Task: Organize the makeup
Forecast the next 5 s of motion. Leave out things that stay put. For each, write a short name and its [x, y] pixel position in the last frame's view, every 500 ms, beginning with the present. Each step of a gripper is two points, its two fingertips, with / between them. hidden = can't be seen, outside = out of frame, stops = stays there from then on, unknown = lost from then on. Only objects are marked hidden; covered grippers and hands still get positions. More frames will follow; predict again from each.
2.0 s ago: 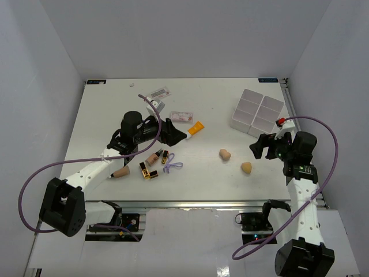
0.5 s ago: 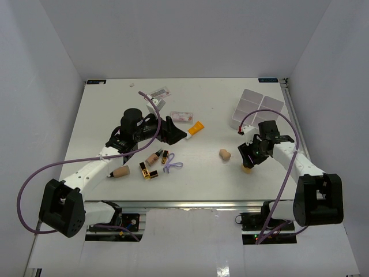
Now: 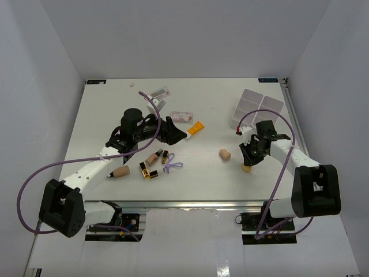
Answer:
yellow-tan teardrop makeup sponge: [246, 167] [251, 148] [273, 109] hidden hidden hidden hidden hidden hidden hidden hidden
robot's right gripper: [245, 164]/[247, 163] [251, 144]/[251, 144] [273, 105]/[274, 105] [274, 100]/[274, 100] [272, 102]/[276, 99] [269, 105]/[275, 99] [267, 105]/[274, 99] [257, 110]/[263, 103] [223, 158]/[229, 150] [222, 156]/[229, 151] [227, 155]/[229, 153]

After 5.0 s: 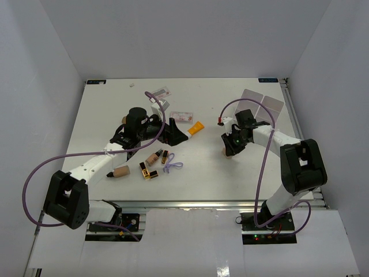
robot's left gripper: [177, 131]/[188, 137] [177, 131]/[188, 137] [177, 131]/[188, 137] [177, 131]/[188, 137] [177, 131]/[188, 137] [177, 131]/[188, 137] [177, 131]/[188, 137] [167, 132]/[181, 135] [149, 145]/[161, 147] [149, 156]/[160, 159] [146, 158]/[156, 160]
robot's right gripper: [227, 155]/[229, 153] [250, 118]/[251, 116] [277, 104]/[279, 103] [276, 106]/[278, 103] [273, 108]/[279, 101] [272, 108]/[278, 99] [247, 116]/[253, 108] [231, 149]/[235, 140] stops

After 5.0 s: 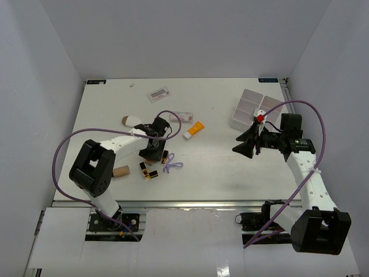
slim foundation bottle with pump: [154, 158] [153, 157] [153, 156] [161, 148] [168, 140] [182, 134] [214, 141] [223, 140] stops
robot's left gripper: [146, 157]/[156, 160] [146, 155]/[154, 157] [145, 155]/[155, 158] [146, 155]/[154, 158] [147, 148]/[155, 150] [179, 137]/[186, 139] [214, 142]/[218, 146] [220, 141]/[225, 145] stops
robot's right gripper: [232, 148]/[236, 139] [233, 148]/[237, 138] [233, 148]/[237, 138] [233, 148]/[238, 138] [234, 148]/[238, 138] [231, 145]/[235, 137] [227, 138]/[229, 130] [223, 134]/[226, 128] [223, 132]/[224, 129] stops

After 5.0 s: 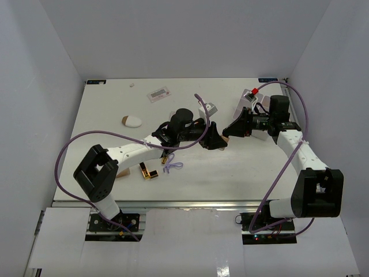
slim foundation bottle with pump: [224, 140] [225, 139] [229, 129] [245, 105] [254, 93] [256, 92] [255, 98] hidden hidden hidden hidden
robot's left gripper: [223, 141]/[227, 144] [221, 138]/[230, 147] [209, 131]/[221, 140] [174, 122]/[189, 130] [162, 132]/[178, 139] [161, 132]/[177, 139] [160, 132]/[176, 140] [159, 132]/[176, 139] [152, 139]/[167, 138] [123, 173]/[130, 155] [120, 177]/[124, 161]
robot's right gripper: [223, 132]/[223, 130] [223, 132]/[224, 130] [227, 122]/[228, 120] [242, 100]/[245, 98] [252, 85]/[256, 84] [254, 85]/[258, 84] [252, 94]/[256, 93] [249, 94]/[263, 89] [231, 123]/[238, 111] [229, 142]/[235, 131] [230, 143]/[236, 132]

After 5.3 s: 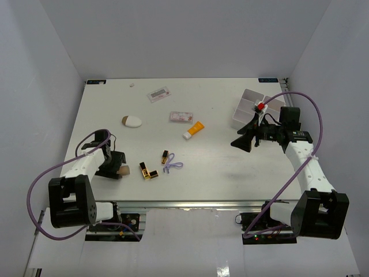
wide foundation bottle with black cap: [119, 171] [120, 166] [154, 141] [188, 137] [200, 144] [200, 147] [200, 146] [201, 145] [209, 134] [231, 103] [245, 87]
robot's left gripper: [120, 177]/[124, 163] [121, 173]/[124, 166] [151, 135]/[155, 131] [198, 139]/[200, 144] [201, 146]/[201, 152] [202, 147]/[202, 153] [202, 146]/[202, 152] [202, 145]/[202, 152] [200, 142]/[202, 154] [190, 129]/[199, 142] [187, 128]/[197, 141]
robot's right gripper: [231, 143]/[237, 132] [231, 143]/[238, 132] [230, 144]/[236, 133] [222, 138]/[225, 130] [209, 143]/[208, 131] [202, 146]/[200, 132] [200, 147]/[199, 139] [200, 146]/[200, 140] [205, 139]/[206, 133] [232, 101]/[237, 96] [242, 88]/[248, 84]

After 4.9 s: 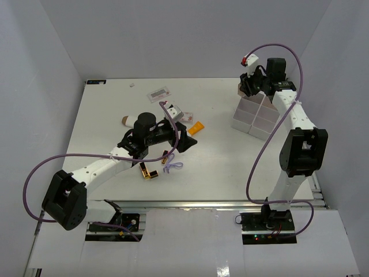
wide foundation bottle with black cap: [243, 88] [255, 87] [252, 86] [251, 87] [252, 91] [252, 93] [252, 93] [257, 98] hidden [258, 99] [258, 99]
robot's left gripper: [187, 128]/[197, 141] [186, 127]/[197, 140] [186, 127]/[197, 140] [186, 127]/[197, 140] [186, 127]/[197, 140] [186, 127]/[197, 140] [186, 128]/[197, 141] [186, 128]/[197, 141] [187, 127]/[199, 136] [182, 130]/[195, 138] [185, 127]/[195, 133]
robot's right gripper: [241, 88]/[246, 84] [253, 89]/[258, 85] [250, 88]/[255, 84] [249, 88]/[254, 84] [248, 93]/[253, 89] [248, 93]/[253, 89] [247, 92]/[253, 87] [245, 96]/[255, 87] [232, 124]/[238, 111] [231, 146]/[237, 135] [234, 144]/[240, 132]

